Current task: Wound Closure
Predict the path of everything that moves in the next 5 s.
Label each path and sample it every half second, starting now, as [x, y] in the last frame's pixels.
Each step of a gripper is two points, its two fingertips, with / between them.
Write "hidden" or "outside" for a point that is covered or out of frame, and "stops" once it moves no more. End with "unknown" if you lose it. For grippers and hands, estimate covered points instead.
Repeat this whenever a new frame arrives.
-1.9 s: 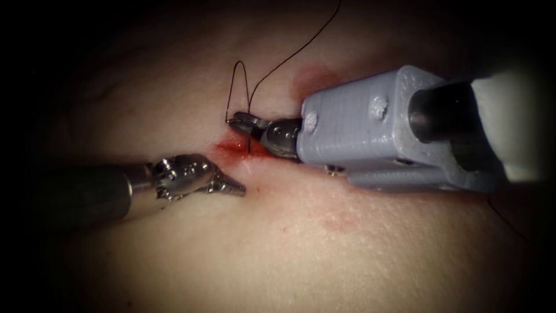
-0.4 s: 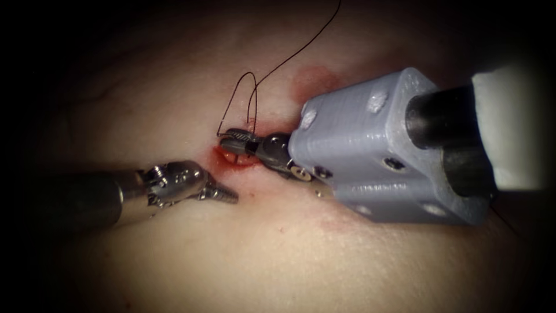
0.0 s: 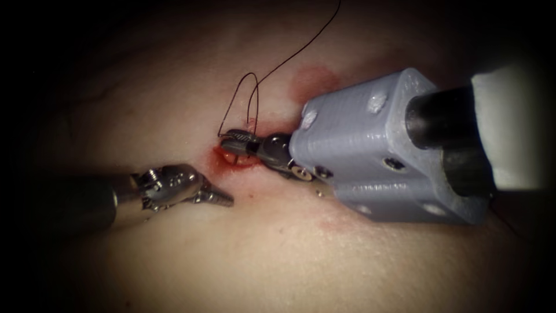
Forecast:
curved suture needle: [232, 145] [233, 143] [244, 138] [256, 130] [262, 131] [263, 133] [263, 133] [262, 133] [262, 132] [262, 131] [256, 133]
black suture thread: [264, 80] [264, 77] [268, 75] [275, 72] [281, 71] stops
left gripper: [234, 201]/[232, 206] [206, 206]/[204, 212] [223, 204]/[222, 209] stops
right gripper: [226, 133]/[221, 144] [227, 130]/[221, 140] [237, 127]/[232, 136] [250, 114]/[246, 122] [259, 118]/[256, 125] [259, 121]/[256, 127] [258, 123]/[255, 129] [257, 124]/[254, 129] [257, 122]/[254, 127] [257, 120]/[254, 126] [249, 123]/[246, 128]

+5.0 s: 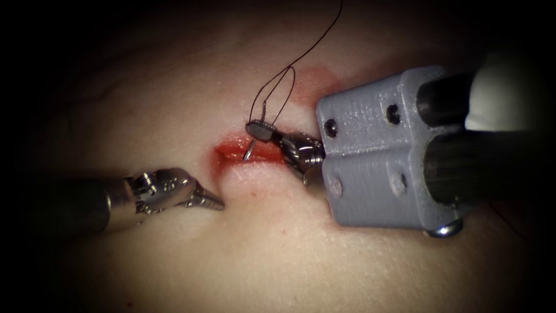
curved suture needle: [256, 133] [247, 139] [241, 149] [233, 168] [227, 175] [228, 172] [232, 171] [223, 178] [216, 191] [228, 181] [228, 182]
black suture thread: [285, 72] [280, 76] [278, 79] [275, 83] [273, 84] [272, 80] [275, 82] [274, 83] [271, 88] [275, 83] [286, 88]
right gripper: [249, 123]/[246, 128] [239, 132]/[235, 136] [233, 139]/[229, 143] [226, 153]/[222, 156] [222, 158]/[218, 162] [227, 141]/[215, 153] [230, 136]/[227, 142] [223, 149]/[220, 154] [215, 154]/[204, 167] [235, 134]/[222, 152] [265, 133]/[254, 157]

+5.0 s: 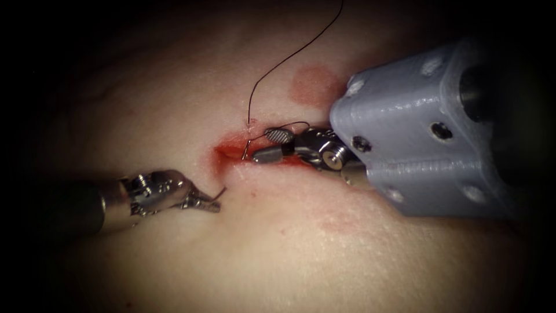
curved suture needle: [228, 182] [230, 178] [232, 175] [234, 173] [236, 171] [238, 169] [236, 170] [227, 181] [221, 192] [216, 203] [216, 165]
black suture thread: [286, 88] [286, 89] [287, 90] [287, 91] [287, 91] [288, 91] [287, 90] [283, 98] [278, 96] [274, 94] [269, 91]
left gripper: [221, 205]/[219, 211] [222, 193]/[219, 209] [223, 181]/[220, 207] [228, 176]/[224, 204] [236, 178]/[232, 201] [243, 179]/[240, 198] [242, 184]/[240, 197] [240, 185]/[239, 196] [233, 201]/[232, 212] [227, 217]/[225, 229] [229, 181]/[227, 194]
right gripper: [265, 133]/[254, 157] [269, 146]/[260, 175] [274, 159]/[266, 194] [277, 164]/[270, 201] [279, 164]/[272, 201] [281, 164]/[275, 201] [281, 164]/[275, 201] [280, 164]/[273, 201] [279, 166]/[271, 203] stops

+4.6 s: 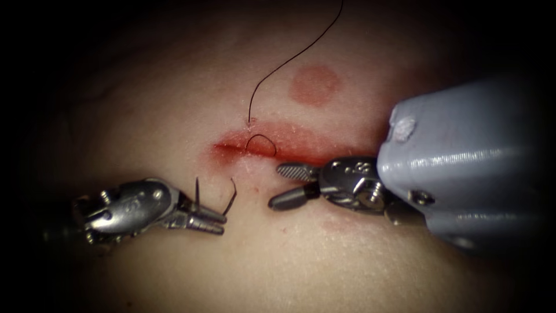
curved suture needle: [215, 205] [216, 154] [217, 103] [209, 67] [205, 44] [199, 40] [196, 35] [193, 30] stops
black suture thread: [273, 94] [268, 91] [263, 88] [256, 85] [255, 79] [252, 77] stops
left gripper: [226, 220]/[223, 232] [230, 171]/[228, 184] [234, 122]/[234, 136] [227, 81]/[230, 96] [222, 56]/[224, 71] [214, 51]/[216, 66] [209, 45]/[212, 60] [204, 39]/[208, 54] stops
right gripper: [277, 169]/[268, 205] [278, 168]/[270, 204] [279, 167]/[271, 203] [280, 165]/[272, 201] [271, 161]/[263, 197] [233, 162]/[225, 197] [230, 162]/[225, 184] [227, 163]/[225, 171] [227, 158]/[221, 176] [228, 151]/[216, 184] [220, 157]/[212, 179]

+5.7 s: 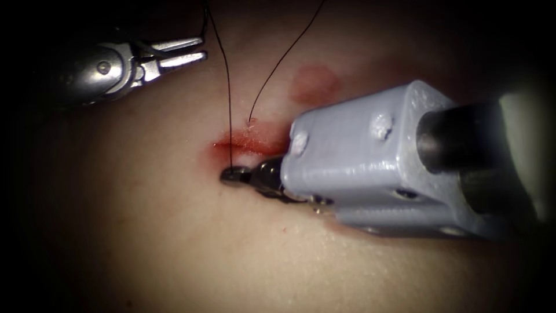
black suture thread: [249, 79] [249, 84] [248, 89] [247, 90] [249, 91] [253, 92] [253, 106] [249, 126] [253, 135] [247, 130] [227, 119]
left gripper: [202, 40]/[207, 55] [202, 40]/[206, 55] [201, 41]/[204, 56] [199, 41]/[202, 56] [197, 41]/[201, 56] [197, 41]/[201, 56] [196, 42]/[199, 57] stops
right gripper: [222, 172]/[220, 178] [237, 172]/[232, 194] [253, 172]/[245, 211] [248, 174]/[239, 213] [235, 175]/[228, 203] [219, 175]/[218, 180] [220, 203]/[218, 210] [216, 222]/[213, 247] [246, 206]/[241, 256] [261, 179]/[258, 221] [224, 165]/[223, 203]

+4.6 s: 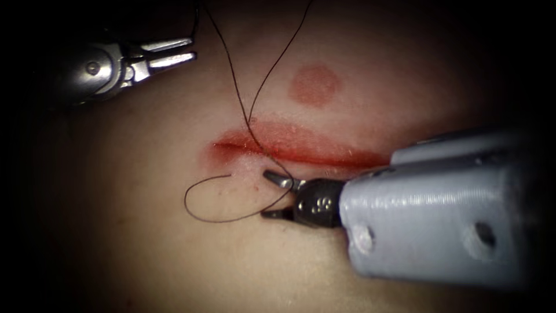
curved suture needle: [185, 30] [185, 30] [184, 30] [183, 31] [182, 31] [182, 31] [182, 31] [181, 31] [165, 35] [118, 92] [96, 166]
black suture thread: [246, 130] [223, 117] [225, 117] [225, 120] [232, 121] [232, 143] [233, 169] [253, 175] [285, 169] [248, 183] [215, 195]
left gripper: [192, 41]/[195, 56] [192, 41]/[195, 56] [191, 42]/[195, 56] [189, 42]/[193, 57] [189, 43]/[193, 57] [189, 43]/[192, 57] [187, 43]/[192, 57] [187, 43]/[191, 57] [168, 45]/[172, 60] [114, 109]/[118, 123] [85, 196]/[87, 211]
right gripper: [264, 174]/[261, 214] [213, 163]/[213, 200] [226, 156]/[219, 191] [225, 155]/[215, 188] [222, 168]/[219, 179] [218, 221]/[217, 228] [218, 266]/[215, 283] [230, 244]/[222, 300] outside [399, 200]/[380, 258] [301, 139]/[288, 190]

